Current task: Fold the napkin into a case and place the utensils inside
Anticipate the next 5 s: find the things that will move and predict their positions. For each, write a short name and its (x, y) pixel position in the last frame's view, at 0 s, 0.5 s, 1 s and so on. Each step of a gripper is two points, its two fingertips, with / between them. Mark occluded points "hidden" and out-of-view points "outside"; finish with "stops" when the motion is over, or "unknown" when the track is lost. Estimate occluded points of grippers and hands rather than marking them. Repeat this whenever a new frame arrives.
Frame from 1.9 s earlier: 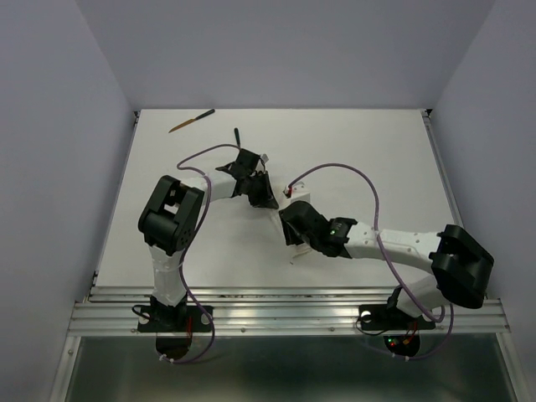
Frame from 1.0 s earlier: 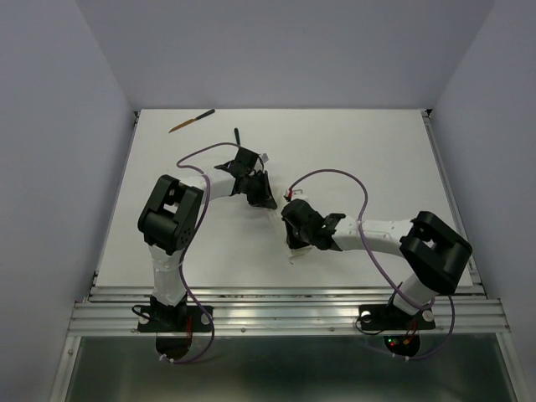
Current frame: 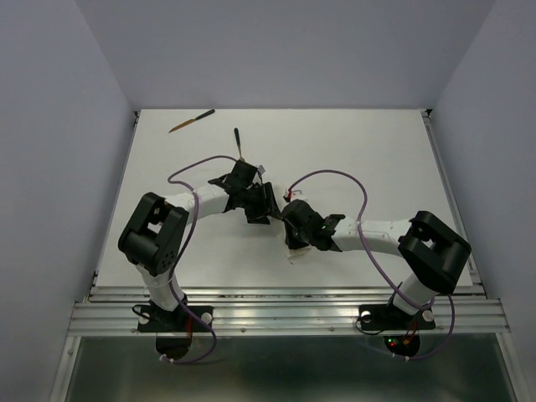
robot's left gripper: (269, 221)/(282, 217) (272, 225)/(283, 221) (278, 223)/(278, 223) (278, 223)/(278, 223) (278, 223)/(278, 223) (278, 223)/(278, 223) (280, 221)/(280, 221) (281, 219)/(285, 217) (275, 223)/(282, 220) (272, 222)/(281, 218) (256, 203)/(263, 199)
robot's right gripper: (287, 241)/(287, 240) (287, 240)/(287, 240) (285, 237)/(291, 236) (289, 235)/(289, 235) (291, 244)/(291, 244) (302, 242)/(302, 242) (305, 239)/(305, 239) (298, 222)/(300, 221) (294, 224)/(300, 222) (289, 224)/(296, 221) (282, 229)/(294, 223)

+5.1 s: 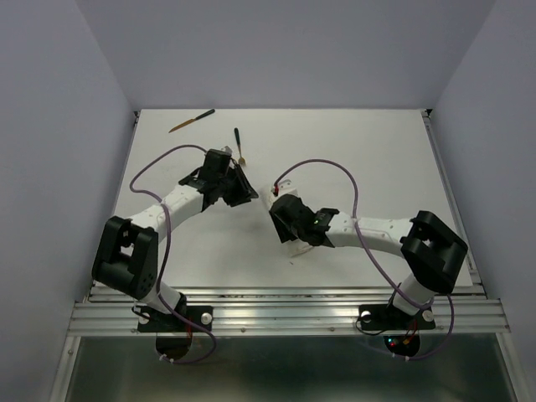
white cloth napkin: (289, 219) (288, 219) (286, 219) (283, 215) (280, 210) (258, 205) (250, 214) (255, 217) (265, 215) (273, 215) (276, 215)
robot's left gripper: (251, 199)/(257, 195) (238, 203)/(244, 199) (236, 207)/(242, 203) (234, 209)/(240, 205) (221, 204)/(227, 200) (212, 202)/(219, 198) (206, 201)/(213, 197) (207, 201)/(212, 198) (208, 201)/(213, 198) (229, 199)/(229, 199) (251, 190)/(251, 190)
robot's right gripper: (281, 230)/(294, 224) (275, 231)/(288, 224) (273, 228)/(281, 224) (278, 224)/(278, 224) (275, 215)/(275, 215) (257, 207)/(257, 207) (250, 216)/(250, 216) (249, 219)/(249, 219) (267, 212)/(267, 212) (278, 215)/(278, 215) (281, 215)/(281, 215)

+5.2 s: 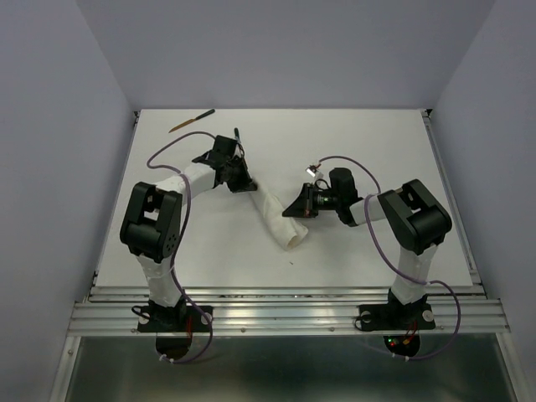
robot's left gripper: (256, 188)/(256, 188) (267, 183)/(267, 183) (272, 182)/(272, 182) (270, 183)/(270, 183) (259, 194)/(259, 194) (261, 183)/(261, 183) (262, 183)/(262, 183) (258, 172)/(258, 172) (241, 150)/(248, 148) (225, 149)/(242, 143) (228, 146)/(242, 142)
robot's right gripper: (282, 214)/(282, 214) (286, 211)/(297, 212) (296, 211)/(296, 211) (298, 229)/(298, 229) (301, 217)/(301, 217) (298, 223)/(298, 223) (300, 221)/(300, 221) (296, 221)/(296, 221) (296, 214)/(305, 213) (288, 203)/(308, 201) (288, 206)/(309, 205)

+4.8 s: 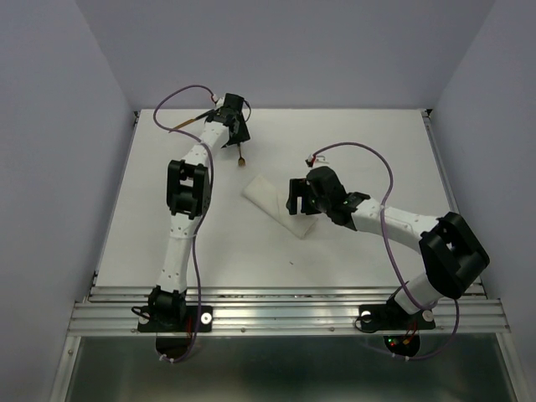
gold fork with dark handle: (239, 147) (234, 147) (224, 187) (237, 212) (243, 215) (244, 216) (242, 218) (249, 220) (279, 211) (297, 213) (295, 214)
robot's left gripper: (226, 146)/(241, 141) (234, 145)/(234, 145) (221, 179)/(221, 179) (237, 213)/(245, 209) (203, 196)/(217, 188) (177, 193)/(190, 184) (180, 196)/(193, 188) (187, 190)/(200, 182) (229, 174)/(241, 169) (239, 184)/(249, 180) (243, 184)/(253, 180)
robot's right gripper: (288, 204)/(308, 202) (289, 209)/(310, 207) (289, 205)/(310, 201) (286, 194)/(308, 191) (261, 205)/(278, 200) (235, 216)/(249, 208) (234, 211)/(238, 208) (240, 213)/(240, 213) (275, 197)/(275, 197) (293, 204)/(293, 204) (294, 214)/(294, 214)

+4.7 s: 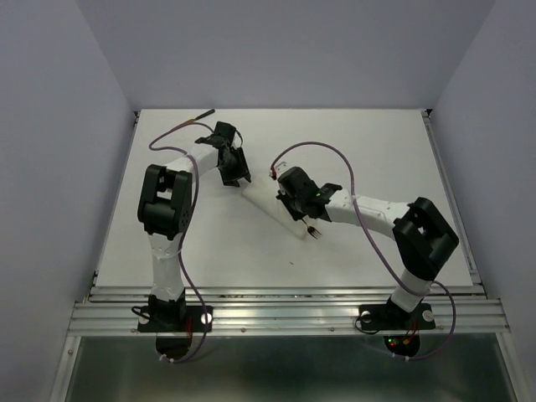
gold fork with dark handle: (298, 215) (293, 213) (290, 208) (290, 204) stops
robot's left gripper: (240, 185)/(251, 181) (245, 182)/(256, 179) (248, 181)/(258, 177) (248, 181)/(258, 177) (248, 181)/(258, 178) (249, 182)/(260, 178) stops
robot's right gripper: (294, 209)/(294, 209) (291, 211)/(291, 211) (285, 202)/(285, 202) (284, 199)/(286, 196) (286, 199)/(293, 193) (291, 206)/(294, 203) (293, 205)/(293, 205) (289, 197)/(289, 197) (286, 198)/(287, 197) (286, 199)/(294, 192) (293, 204)/(302, 199)

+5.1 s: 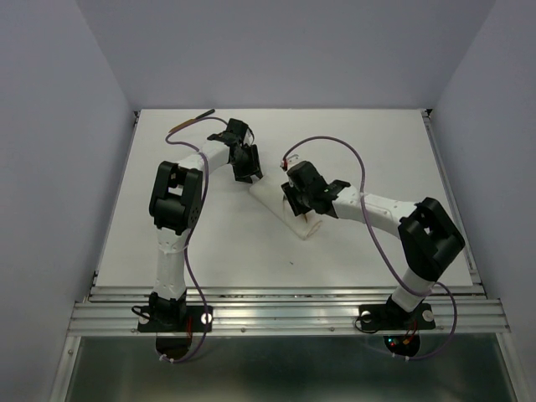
robot's right gripper: (295, 205)/(303, 201) (298, 210)/(304, 209) (302, 211)/(302, 211) (304, 210)/(304, 210) (306, 201)/(316, 200) (313, 193)/(315, 193) (321, 204)/(321, 204) (318, 213)/(318, 213) (317, 217)/(317, 217) (317, 216)/(317, 216) (322, 198)/(339, 196)

